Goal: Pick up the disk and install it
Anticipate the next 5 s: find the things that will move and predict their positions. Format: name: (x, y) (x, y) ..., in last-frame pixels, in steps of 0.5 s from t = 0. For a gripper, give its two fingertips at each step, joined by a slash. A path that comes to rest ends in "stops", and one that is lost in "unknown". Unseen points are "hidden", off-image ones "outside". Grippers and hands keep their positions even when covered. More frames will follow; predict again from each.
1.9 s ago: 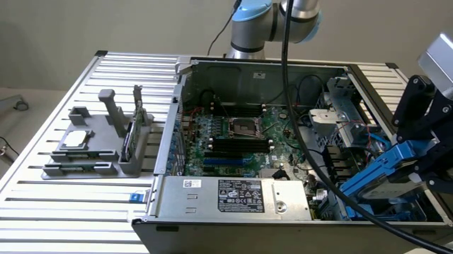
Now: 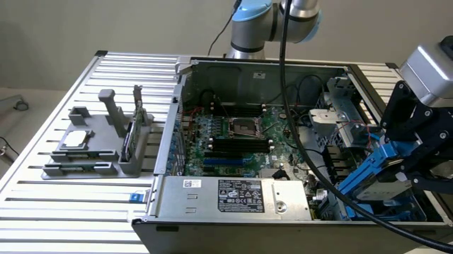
disk in blue caddy: (379, 178) (375, 187) (372, 195) (369, 202) stops
gripper: (377, 161)/(385, 177) (374, 156)/(386, 182) (372, 154)/(388, 184) (373, 159)/(385, 184) (372, 169)/(377, 181) (371, 177)/(371, 178) (367, 180)/(367, 180) (363, 180)/(363, 180) (360, 181)/(360, 181) (358, 182)/(359, 183) (357, 185)/(357, 185)

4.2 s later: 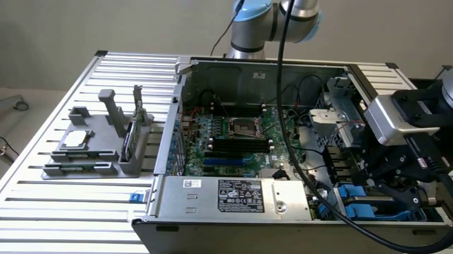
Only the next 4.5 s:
gripper: (359, 181)/(359, 182) (358, 183)/(358, 184) (356, 186)/(356, 186) (354, 188)/(354, 188) (350, 187)/(350, 187) stops

